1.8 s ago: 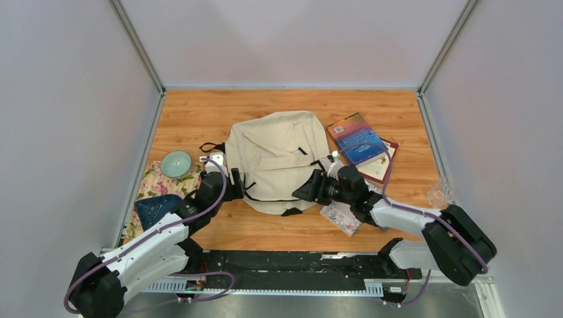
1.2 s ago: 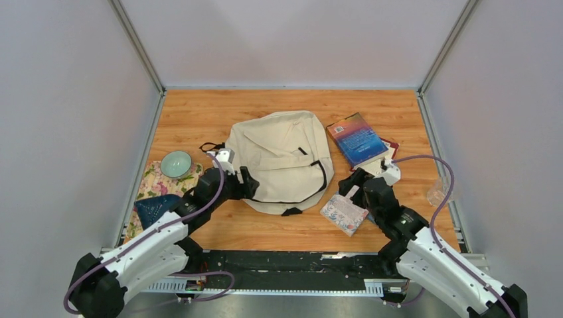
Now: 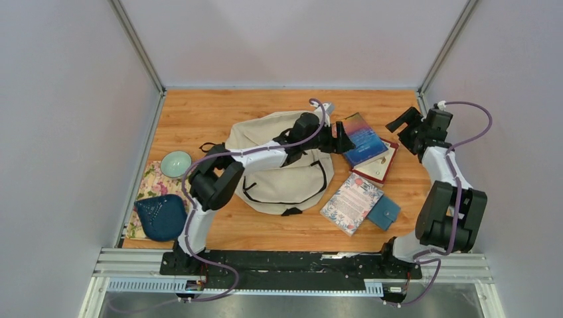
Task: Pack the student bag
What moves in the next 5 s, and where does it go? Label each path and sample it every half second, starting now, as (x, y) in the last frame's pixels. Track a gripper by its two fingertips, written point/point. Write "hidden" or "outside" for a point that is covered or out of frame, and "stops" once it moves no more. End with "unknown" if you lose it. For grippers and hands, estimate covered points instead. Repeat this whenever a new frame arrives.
blue and orange book: (357, 140) (361, 140) (362, 140) (361, 140) (361, 140) (365, 147) (361, 149) (351, 146) (340, 148) (329, 154) (319, 167)
robot's left gripper: (340, 144)/(354, 146) (341, 157)/(354, 155) (346, 155)/(356, 152) (346, 155)/(353, 153) (345, 155)/(351, 153) (338, 161)/(349, 158) (306, 164)/(317, 162) (301, 170)/(309, 166) (310, 163)/(316, 158) (311, 161)/(317, 156) (306, 165)/(308, 163)
robot's right gripper: (389, 125)/(403, 139) (379, 132)/(390, 144) (379, 142)/(384, 148) (377, 139)/(382, 145) (375, 144)/(378, 147) (378, 145)/(382, 147) (374, 151)/(376, 154) (367, 147)/(368, 150) (358, 147)/(359, 150) (343, 158)/(343, 160) (334, 174)/(335, 176)

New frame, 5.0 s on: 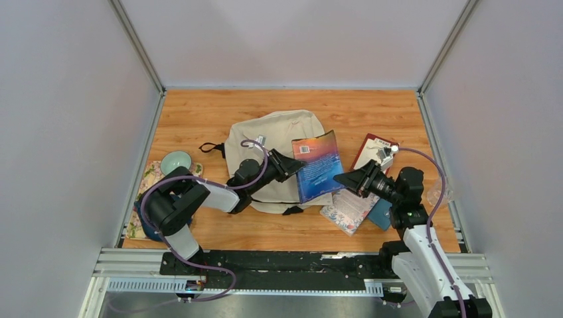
blue and orange book: (318, 168) (302, 185) (294, 180) (280, 183) (272, 186) (268, 190) (270, 189) (282, 180) (310, 168) (322, 167) (334, 165)
robot's left gripper: (305, 164)/(307, 163) (289, 176)/(292, 175) (280, 172)/(282, 172) (264, 175)/(267, 173) (253, 183)/(256, 181) (254, 187)/(256, 184) (252, 189)/(255, 185) (256, 180)/(267, 172) (240, 166)/(259, 165) (242, 155)/(263, 157) (243, 149)/(265, 153)
robot's right gripper: (334, 176)/(335, 177) (336, 186)/(345, 194) (308, 208)/(316, 215) (286, 210)/(295, 220) (273, 207)/(280, 219) (273, 200)/(279, 211) (279, 201)/(281, 204) (290, 189)/(292, 191) (325, 185)/(329, 186) (349, 181)/(354, 182) (346, 178)/(352, 179)

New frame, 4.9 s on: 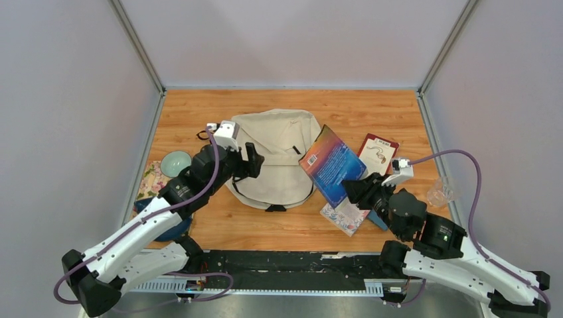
blue and orange book: (333, 166) (347, 160) (359, 166) (355, 179) (350, 178) (357, 179) (361, 184) (346, 189) (322, 191) (311, 185) (309, 170)
robot's left gripper: (241, 153)/(263, 156) (265, 152)/(284, 162) (275, 174)/(288, 187) (270, 191)/(281, 207) (270, 192)/(279, 207) (276, 198)/(278, 202) (280, 193)/(280, 193) (287, 159)/(287, 159) (285, 158)/(285, 158) (291, 156)/(291, 156) (294, 158)/(294, 158)
robot's right gripper: (345, 181)/(350, 181) (360, 170)/(366, 171) (372, 175)/(378, 176) (368, 186)/(373, 187) (362, 184)/(368, 186) (369, 184)/(374, 186) (376, 192)/(381, 195) (361, 199)/(365, 202) (337, 196)/(340, 199) (325, 190)/(327, 194) (319, 172)/(320, 177)

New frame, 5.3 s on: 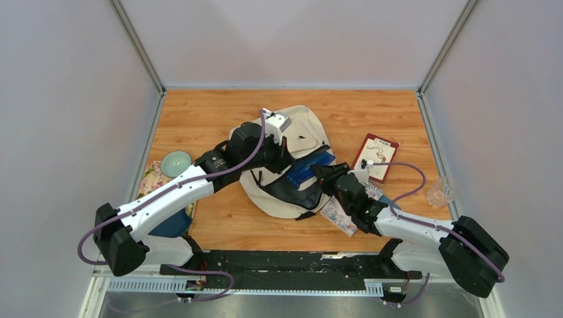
blue and orange book: (303, 164) (290, 171) (288, 170) hidden hidden hidden hidden hidden hidden hidden hidden
robot's left gripper: (295, 161)/(295, 161) (297, 168)/(297, 168) (297, 170)/(297, 170) (300, 171)/(300, 171) (299, 174)/(299, 174) (294, 173)/(294, 173) (292, 172)/(292, 172) (289, 172)/(289, 172) (270, 175)/(270, 175) (270, 178)/(280, 183) (306, 189)/(315, 196)
robot's right gripper: (312, 165)/(314, 169) (296, 172)/(299, 179) (290, 176)/(292, 180) (288, 163)/(290, 166) (284, 161)/(288, 169) (283, 170)/(293, 182) (290, 185)/(290, 185) (285, 174)/(286, 175) (296, 170)/(304, 177) (331, 176)/(344, 188) (358, 192)/(373, 209)

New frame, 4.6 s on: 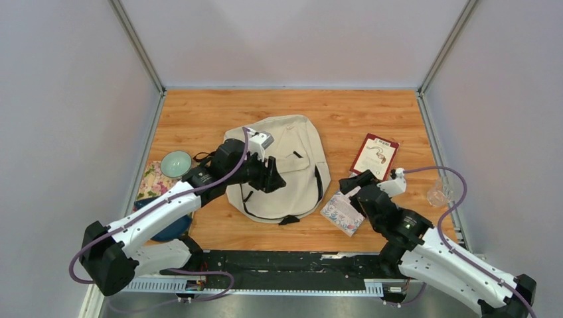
robot's left gripper: (276, 178)/(286, 184) (318, 192)/(326, 199) (329, 208)/(337, 215) (330, 200)/(340, 208) (326, 198)/(337, 205) (327, 203)/(337, 209) (326, 203)/(335, 207) (326, 203)/(333, 207) stops
robot's right gripper: (341, 181)/(355, 195) (360, 195)/(375, 213) (363, 205)/(372, 219) (359, 204)/(369, 219) (356, 203)/(366, 218) (353, 205)/(365, 218) (355, 208)/(361, 216) (358, 207)/(361, 211) (355, 208)/(360, 212) (352, 205)/(359, 211) (350, 199)/(355, 204)

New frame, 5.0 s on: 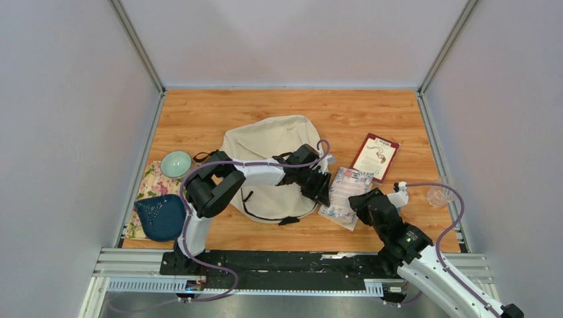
white floral book: (347, 198) (349, 201) (345, 192) (324, 182) (314, 179) (300, 174) (294, 163) (296, 155) (298, 153) (303, 155) (332, 162)
robot's left gripper: (325, 204)/(330, 207) (327, 206)/(335, 210) (316, 169)/(327, 174) (311, 173)/(323, 177) (318, 168)/(320, 169) (294, 161)/(297, 161) (289, 156)/(291, 154) (290, 143)/(290, 142) (291, 144)/(291, 142) (292, 146)/(292, 144) (301, 158)/(305, 157)
robot's right gripper: (349, 199)/(355, 204) (354, 202)/(356, 203) (354, 197)/(355, 198) (333, 190)/(334, 190) (328, 188)/(329, 189) (338, 182)/(348, 190) (314, 186)/(323, 194) (314, 182)/(319, 190) (309, 174)/(314, 182) (307, 169)/(308, 170) (334, 176)/(335, 177)

